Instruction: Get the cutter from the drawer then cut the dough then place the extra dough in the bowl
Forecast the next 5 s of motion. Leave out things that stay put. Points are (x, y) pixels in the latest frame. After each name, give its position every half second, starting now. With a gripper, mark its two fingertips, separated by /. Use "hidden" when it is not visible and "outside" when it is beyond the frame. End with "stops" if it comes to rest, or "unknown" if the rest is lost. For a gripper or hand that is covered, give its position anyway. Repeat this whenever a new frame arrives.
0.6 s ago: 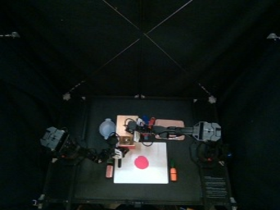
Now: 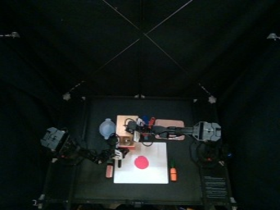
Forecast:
robot's left gripper: (124, 151)/(128, 153) (124, 153)/(129, 156) (121, 162)/(122, 167) (118, 157)/(117, 160) (109, 149)/(108, 152) stops
robot's right gripper: (128, 133)/(128, 133) (128, 133)/(128, 133) (127, 135)/(127, 135) (127, 144)/(127, 144) (126, 147)/(126, 142) (125, 146)/(126, 139) (125, 146)/(125, 138) (125, 146)/(126, 138) stops

